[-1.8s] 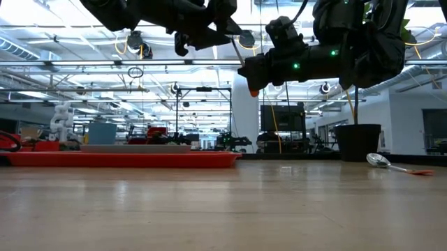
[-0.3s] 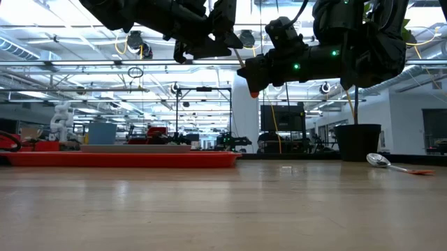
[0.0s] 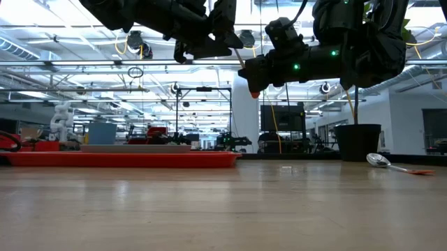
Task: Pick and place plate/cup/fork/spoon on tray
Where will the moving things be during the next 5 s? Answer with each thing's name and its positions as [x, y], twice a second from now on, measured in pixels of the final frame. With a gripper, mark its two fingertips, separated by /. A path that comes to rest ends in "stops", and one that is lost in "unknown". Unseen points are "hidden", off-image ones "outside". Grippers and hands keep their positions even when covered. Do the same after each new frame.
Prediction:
metal fork with orange handle: [235, 49] [234, 49] [235, 49] [235, 48] [235, 47] [227, 46] [210, 48] [204, 63] [204, 89] [204, 115] [203, 132]
robot's left gripper: [232, 52]/[242, 46] [231, 54]/[241, 48] [235, 52]/[238, 50] [236, 52]/[236, 51] [238, 51]/[239, 51] [226, 34]/[226, 34] [208, 44]/[209, 43] [204, 62]/[204, 62] [215, 91]/[216, 91] [209, 110]/[210, 110] [203, 129]/[204, 129]
robot's right gripper: [239, 73]/[239, 73] [238, 72]/[238, 72] [239, 73]/[239, 73] [239, 73]/[240, 73] [236, 76]/[242, 74] [245, 78]/[256, 71] [269, 93]/[277, 86] [282, 96]/[288, 88] [284, 95]/[289, 87] [292, 88]/[290, 82] [303, 84]/[298, 77]

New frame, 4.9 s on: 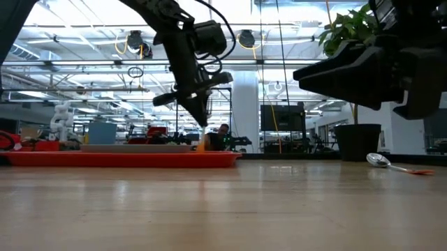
metal fork with orange handle: [203, 130] [199, 140] [202, 151] [208, 154] [210, 155] [207, 155] [204, 155] [200, 155] stops
robot's left gripper: [203, 127]/[204, 127] [200, 139]/[200, 139] [199, 139]/[202, 139] [207, 136]/[212, 135] [216, 134]/[221, 133] [213, 157]/[218, 158] [212, 156]/[217, 157] [207, 157]/[212, 159] [205, 157]/[210, 158] [226, 119]/[231, 119] [246, 98]/[252, 97]
robot's right gripper: [303, 84]/[298, 77] [303, 82]/[298, 75] [303, 82]/[298, 75] [304, 84]/[298, 77] [301, 86]/[296, 78] [296, 88]/[295, 80] [288, 90]/[289, 85] [288, 91]/[289, 85] [288, 90]/[289, 86] [305, 76]/[303, 82] [402, 127]/[389, 141]

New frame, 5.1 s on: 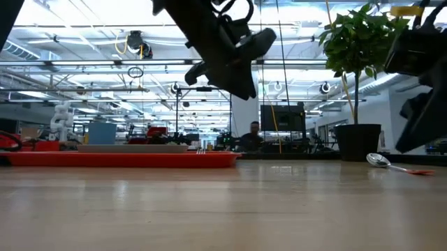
metal spoon with orange handle: [399, 166] [399, 166] [399, 166] [399, 166] [398, 166] [393, 167] [391, 167] [388, 167] [353, 148] [317, 125] [277, 91]
robot's left gripper: [247, 97]/[253, 96] [254, 83]/[261, 80] [253, 86]/[259, 84] [251, 89]/[258, 87] [251, 89]/[258, 87] [251, 89]/[258, 87] [251, 89]/[258, 87] [256, 85]/[263, 83] [260, 83]/[266, 80] [246, 66]/[251, 64] [213, 86]/[218, 86]
robot's right gripper: [412, 127]/[399, 140] [397, 118]/[399, 119] [390, 142]/[403, 141] [372, 156]/[385, 156] [375, 162]/[387, 162] [375, 159]/[383, 160] [377, 159]/[381, 160] [375, 161]/[375, 161] [348, 150]/[348, 150] [304, 119]/[304, 119] [269, 83]/[269, 83]

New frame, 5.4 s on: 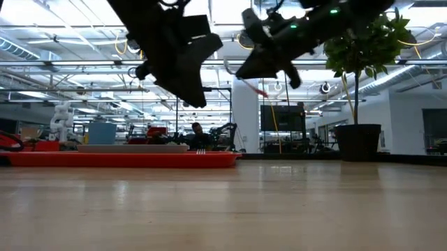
metal spoon with orange handle: [244, 80] [229, 99] [217, 117] [218, 130] [221, 138] [218, 143] [218, 146] [219, 148] stops
robot's left gripper: [198, 106]/[203, 106] [173, 97]/[177, 97] [165, 86]/[169, 87] [175, 77]/[178, 77] [168, 63]/[169, 63] [169, 65]/[170, 65] [170, 68]/[172, 68] [171, 69]/[173, 69] [174, 66]/[176, 66] stops
robot's right gripper: [239, 75]/[239, 75] [212, 89]/[212, 89] [216, 115]/[216, 115] [217, 123]/[217, 123] [223, 136]/[223, 136] [221, 141]/[221, 141] [222, 147]/[222, 147] [223, 147]/[223, 147] [223, 147]/[223, 147] [222, 147]/[224, 148] [222, 150]/[223, 151]

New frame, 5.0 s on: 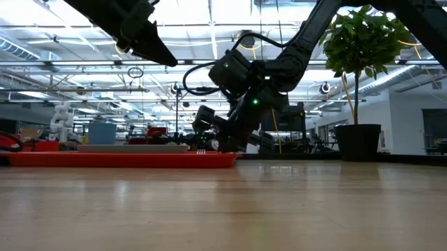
robot's left gripper: [175, 65]/[177, 65] [175, 65]/[177, 65] [175, 65]/[177, 65] [176, 66]/[177, 65] [176, 63]/[177, 63] [183, 54]/[184, 54] [184, 54]/[185, 54] [187, 49]/[188, 49] stops
robot's right gripper: [222, 150]/[223, 151] [221, 149]/[222, 150] [214, 145]/[224, 148] [203, 135]/[207, 135] [211, 135]/[211, 135] [221, 154]/[221, 154] [222, 155]/[222, 155] [222, 163]/[222, 163] [220, 162]/[220, 162] stops

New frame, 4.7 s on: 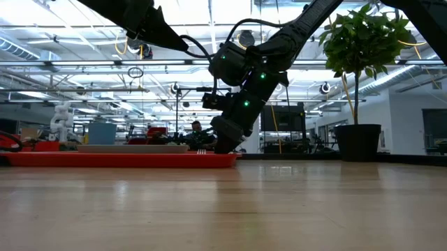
robot's left gripper: [187, 49]/[188, 49] [187, 50]/[187, 50] [186, 50]/[187, 50] [162, 48]/[163, 46] [163, 56]/[163, 54] [164, 56]/[164, 54] [163, 57]/[163, 55] [163, 57]/[163, 56] [159, 67]/[159, 66] [138, 85]/[137, 84] [129, 93]/[128, 92]
robot's right gripper: [218, 161]/[218, 161] [218, 159]/[218, 159] [214, 145]/[214, 145] [218, 73]/[218, 73] [278, 63]/[278, 63] [314, 54]/[314, 54] [329, 56]/[329, 56] [343, 59]/[343, 59] [352, 57]/[352, 57] [349, 69]/[349, 69] [349, 68]/[349, 68]

